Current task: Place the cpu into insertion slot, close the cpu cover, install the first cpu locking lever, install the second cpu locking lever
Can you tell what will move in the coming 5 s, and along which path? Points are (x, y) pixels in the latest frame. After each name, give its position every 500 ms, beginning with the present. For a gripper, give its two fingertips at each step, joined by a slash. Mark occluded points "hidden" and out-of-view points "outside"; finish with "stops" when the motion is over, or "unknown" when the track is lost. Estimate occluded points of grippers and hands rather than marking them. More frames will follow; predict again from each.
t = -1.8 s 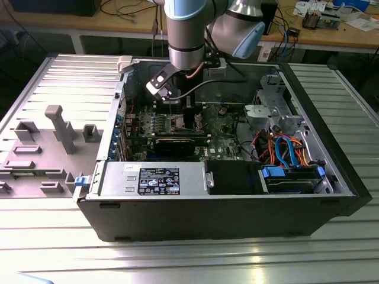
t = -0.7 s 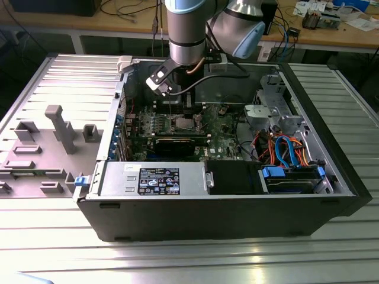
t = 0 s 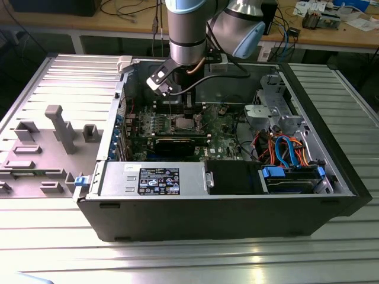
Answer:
gripper: (189, 118)/(189, 118) (189, 118)/(189, 117) (189, 116)/(189, 116) (189, 114)/(189, 114) (189, 113)/(189, 113) (189, 112)/(189, 112) (189, 110)/(189, 110) (189, 109)/(189, 109) (190, 107)/(190, 107) (190, 104)/(190, 104) (190, 103)/(190, 103)

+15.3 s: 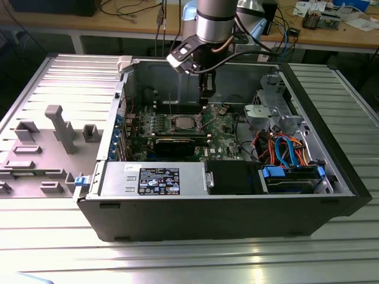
gripper: (203, 104)/(203, 104) (204, 104)/(203, 104) (204, 104)/(204, 104) (205, 104)/(205, 104) (206, 104)/(206, 104) (207, 104)/(207, 104) (208, 104)/(208, 104) stops

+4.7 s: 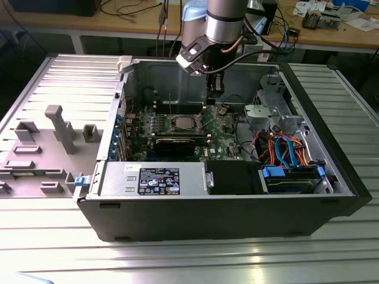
gripper: (210, 104)/(210, 104) (211, 104)/(211, 104) (211, 104)/(211, 104) (212, 104)/(212, 104) (213, 104)/(213, 104) (214, 104)/(214, 104) (215, 104)/(215, 104) (216, 104)/(216, 104) stops

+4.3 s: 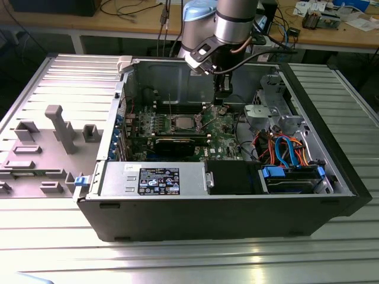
gripper: (217, 104)/(217, 104) (218, 104)/(218, 104) (219, 104)/(219, 104) (219, 104)/(219, 104) (219, 104)/(219, 104) (220, 104)/(220, 104) (221, 104)/(221, 104) (223, 105)/(223, 105) (223, 107)/(223, 106) (224, 109)/(224, 109) (223, 111)/(223, 111)

